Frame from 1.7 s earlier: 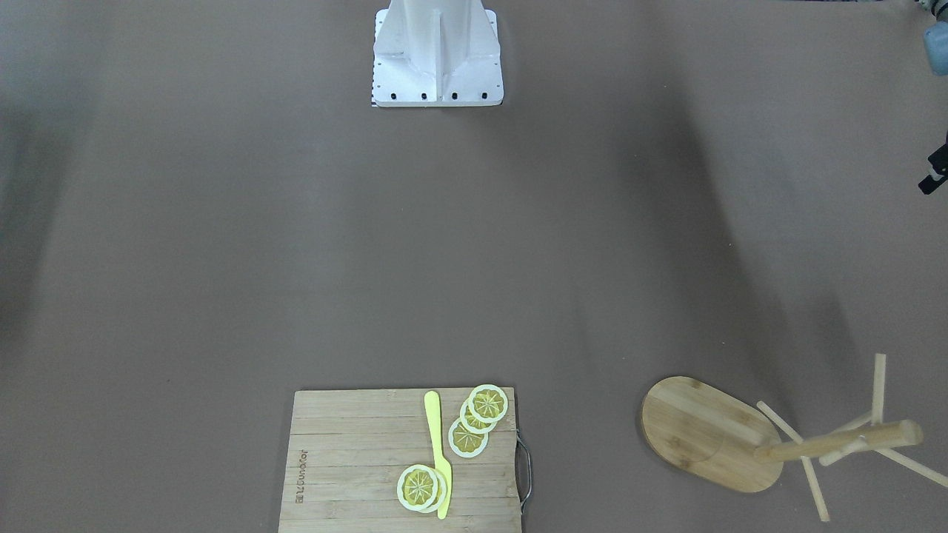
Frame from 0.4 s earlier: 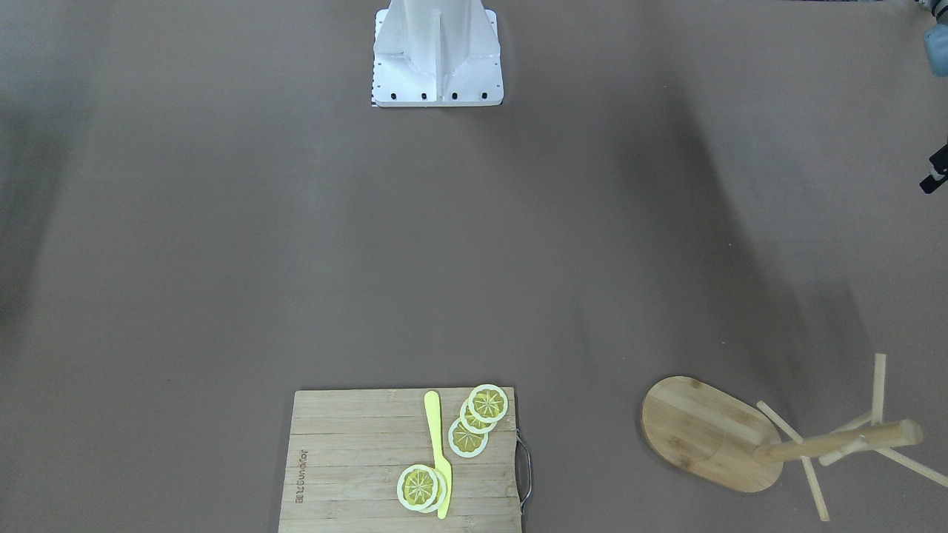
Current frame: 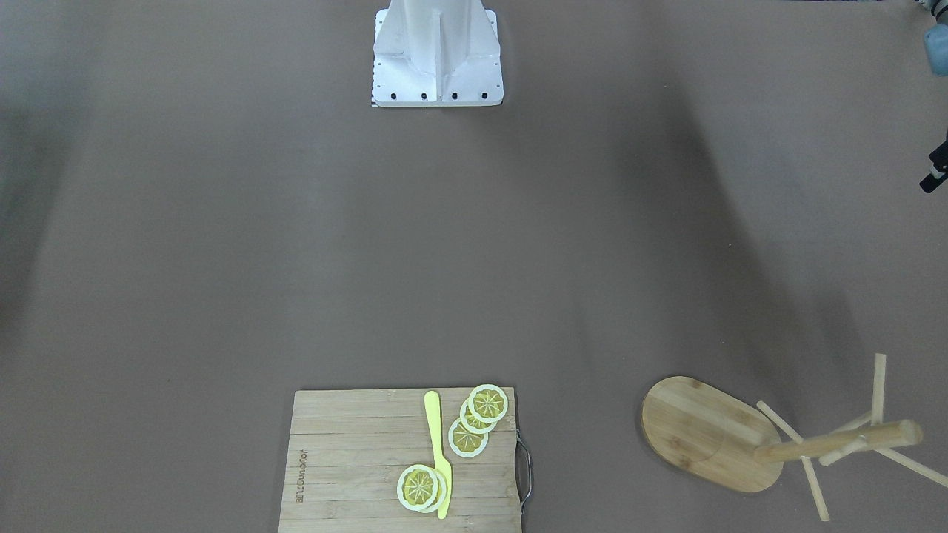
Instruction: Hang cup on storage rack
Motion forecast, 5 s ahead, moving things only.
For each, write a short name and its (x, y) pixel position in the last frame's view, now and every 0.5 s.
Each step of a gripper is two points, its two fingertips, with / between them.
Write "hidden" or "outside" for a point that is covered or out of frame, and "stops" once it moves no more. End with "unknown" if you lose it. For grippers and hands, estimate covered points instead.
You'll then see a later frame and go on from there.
blue mug: hidden hidden hidden hidden hidden hidden hidden hidden (30, 327) (184, 294) (344, 259)
robot's left gripper: outside/(927, 191) outside/(927, 190) outside/(928, 193) outside/(929, 193) outside/(928, 193) outside/(928, 192) outside/(928, 190) outside/(926, 189) outside/(919, 191) outside/(910, 197) (947, 211)/(905, 199)
robot's right gripper: outside outside outside outside outside outside outside outside outside (205, 297)/(203, 297) (345, 256)/(343, 256)

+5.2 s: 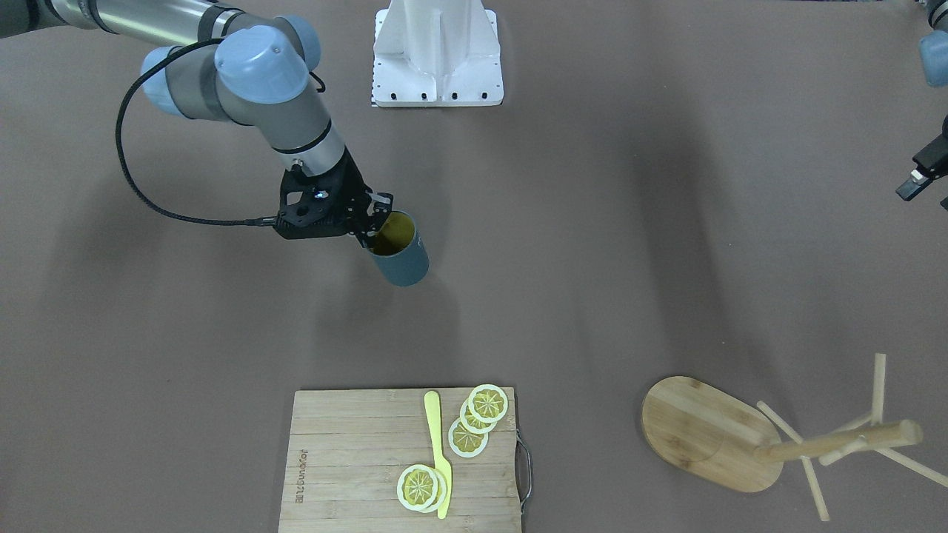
blue mug: (397, 247) (412, 242) (427, 236) (436, 232) stops
robot's left gripper: (945, 211)/(904, 199) (939, 211)/(897, 197) (937, 209)/(894, 194) (927, 209)/(885, 192) (866, 214)/(823, 191) (799, 225)/(746, 188) (663, 223)/(609, 181) (533, 206)/(481, 171) (501, 202)/(451, 174) (493, 207)/(446, 184) (484, 210)/(437, 188)
robot's right gripper: (369, 246)/(367, 247) (401, 227)/(399, 227) (414, 221)/(412, 221) (429, 216)/(393, 219) (372, 224)/(316, 229) (282, 251)/(221, 256) (211, 283)/(146, 288) (157, 314)/(90, 319) (147, 319)/(79, 322) (139, 317)/(72, 320) (136, 319)/(69, 321)

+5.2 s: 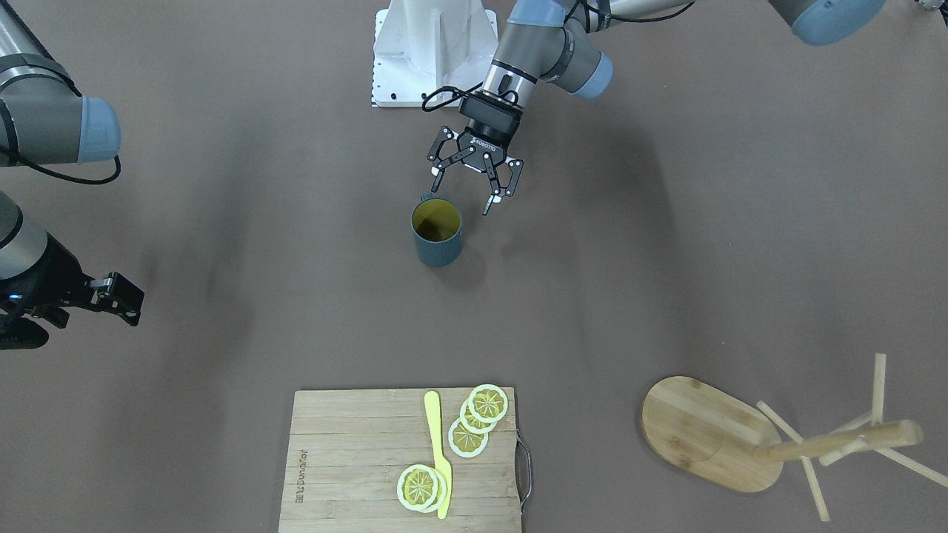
robot's left gripper: (483, 212)/(437, 190) (482, 216)/(436, 195) (475, 213)/(430, 192) (466, 209)/(421, 188) (454, 203)/(408, 181) (450, 210)/(405, 189) (448, 211)/(403, 190) (453, 219)/(406, 199) (460, 229)/(412, 210) (462, 237)/(417, 219) (457, 237)/(417, 222)
robot's right gripper: (136, 320)/(69, 322) (135, 321)/(69, 323) (135, 322)/(69, 324) (134, 336)/(70, 339) stops

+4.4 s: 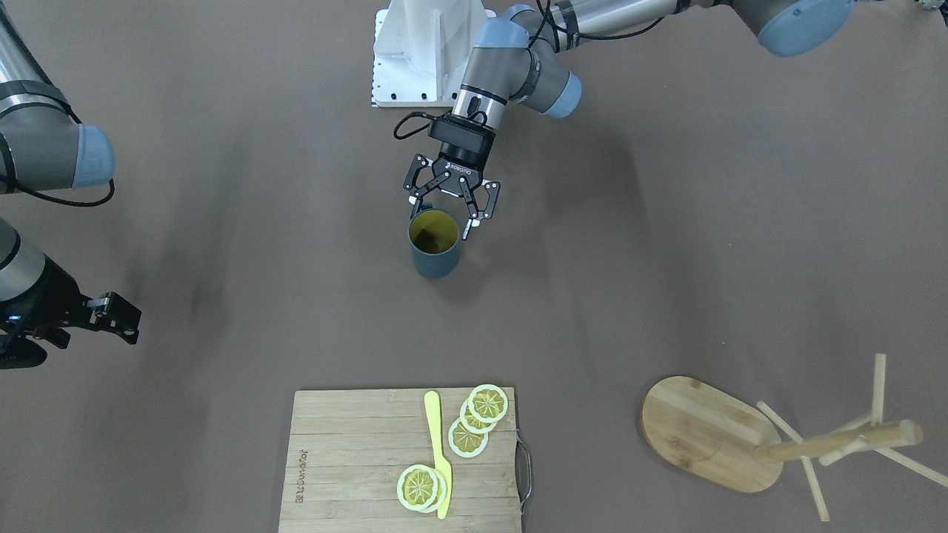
blue mug: (434, 243) (431, 243) (428, 244) (429, 249) (463, 284) (528, 294) (587, 305) (630, 320) (686, 353) (742, 385) (766, 404)
robot's left gripper: (463, 236)/(417, 219) (457, 237)/(417, 222) (456, 237)/(416, 221) (453, 242)/(410, 221) (493, 283)/(448, 257) (584, 306)/(546, 285) (611, 298)/(589, 281) (656, 316)/(651, 304) (707, 350)/(728, 352) (740, 369)/(785, 379) (758, 383)/(813, 396)

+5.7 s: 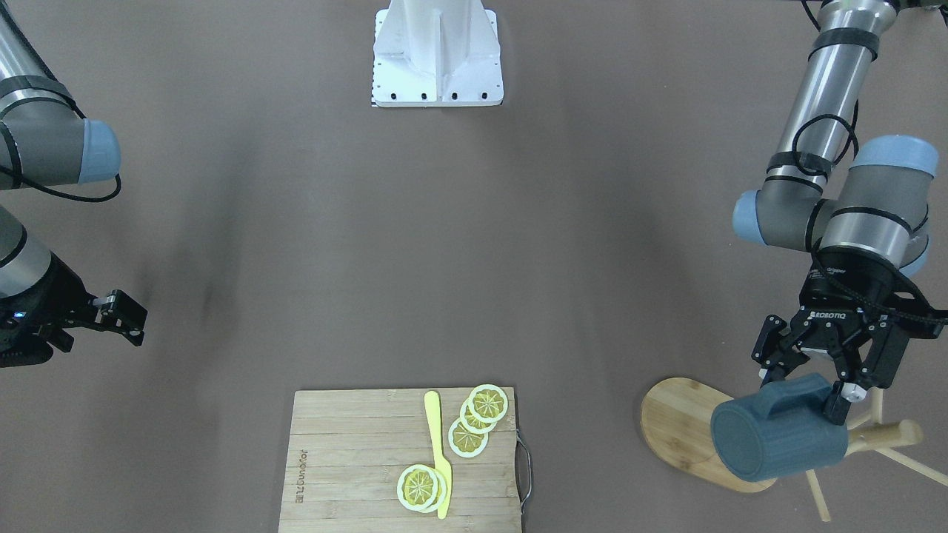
blue mug: (779, 429) (778, 440) (782, 445) (786, 449) (792, 450) (801, 443) (808, 437) (812, 435) (816, 432) (814, 451) (815, 462)
robot's left gripper: (764, 405)/(824, 420) (762, 413)/(822, 429) (767, 419)/(827, 435) (769, 420)/(830, 437) (774, 423)/(835, 440) (785, 415)/(846, 431) (791, 411)/(852, 427) (793, 413)/(854, 430) (797, 406)/(858, 421) (792, 396)/(866, 413) (790, 377)/(867, 391)

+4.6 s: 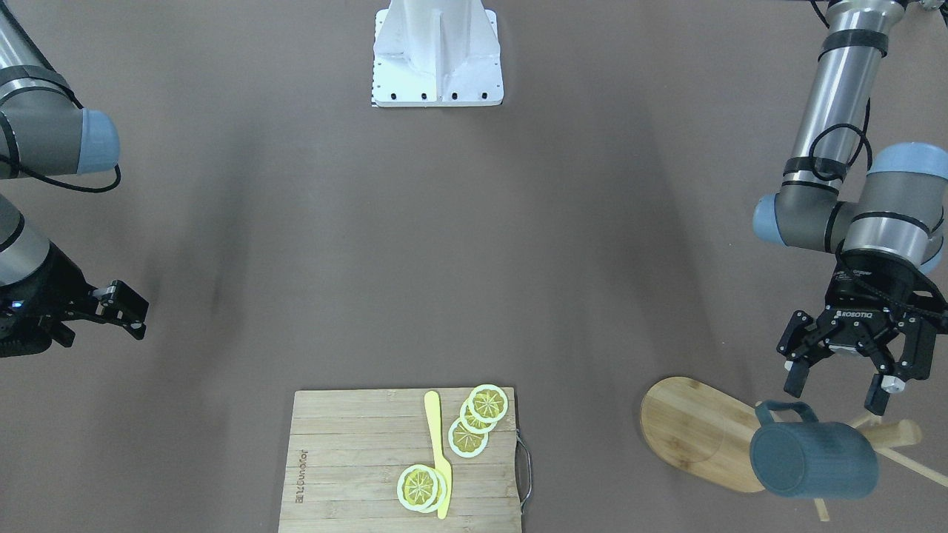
robot's left gripper: (791, 395)/(865, 411) (790, 368)/(867, 380) (800, 316)/(857, 309) (839, 312)/(840, 285) (936, 330)/(891, 304) outside/(947, 332) outside outside/(939, 280) outside/(906, 232) outside/(918, 208) outside/(927, 204)
robot's right gripper: (141, 334)/(75, 341) (138, 335)/(71, 341) (99, 343)/(28, 350) (29, 350)/outside outside outside outside outside outside outside outside

